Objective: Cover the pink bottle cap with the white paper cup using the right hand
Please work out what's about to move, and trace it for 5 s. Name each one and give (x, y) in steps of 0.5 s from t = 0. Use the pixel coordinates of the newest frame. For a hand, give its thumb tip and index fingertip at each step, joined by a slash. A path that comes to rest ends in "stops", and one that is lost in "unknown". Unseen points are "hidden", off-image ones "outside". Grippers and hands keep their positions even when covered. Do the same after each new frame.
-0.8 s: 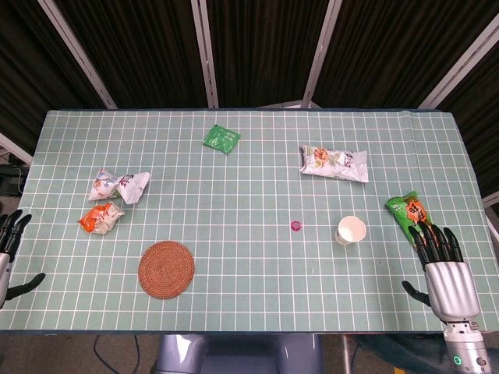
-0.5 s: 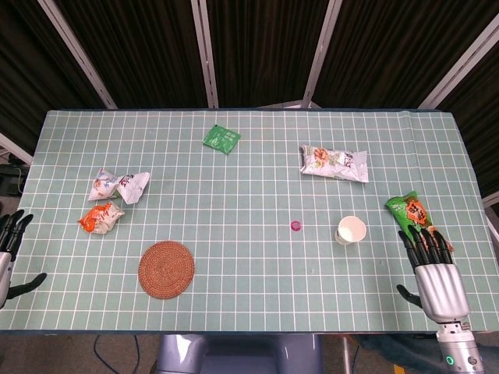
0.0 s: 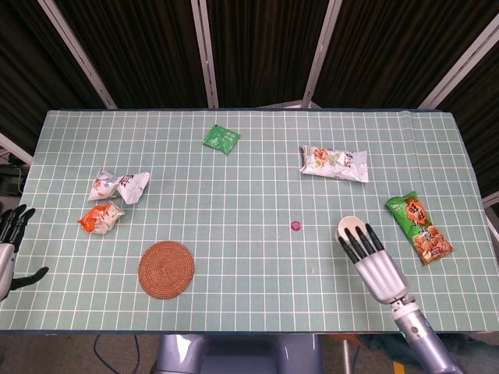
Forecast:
white paper cup: (350, 231) (350, 231) (355, 228) (334, 231) (305, 241) (283, 254) (288, 259) (296, 263) (301, 264) (301, 262) (292, 237)
right robot hand: (360, 273)/(339, 238) (345, 249)/(314, 232) (369, 237)/(326, 220) (343, 243)/(315, 221) (311, 254)/(293, 230) (289, 266)/(267, 240) (296, 272)/(264, 240) (290, 276)/(258, 261) (294, 276)/(263, 268) (296, 275)/(265, 263) (287, 248)/(266, 222)

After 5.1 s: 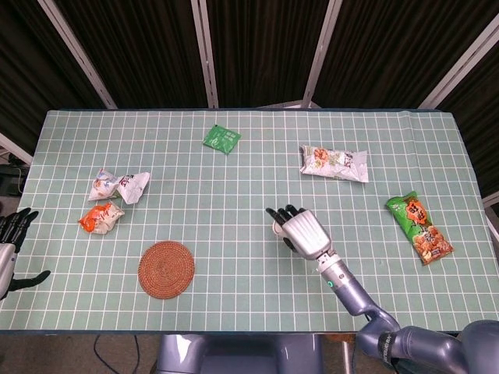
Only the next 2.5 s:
white paper cup: (288, 228) (286, 211) (290, 212) (299, 222) stops
right robot hand: (285, 239)/(267, 210) (278, 222)/(273, 189) (280, 221)/(278, 188) (282, 231)/(280, 187) (290, 239)/(288, 188) (358, 255)/(364, 201)

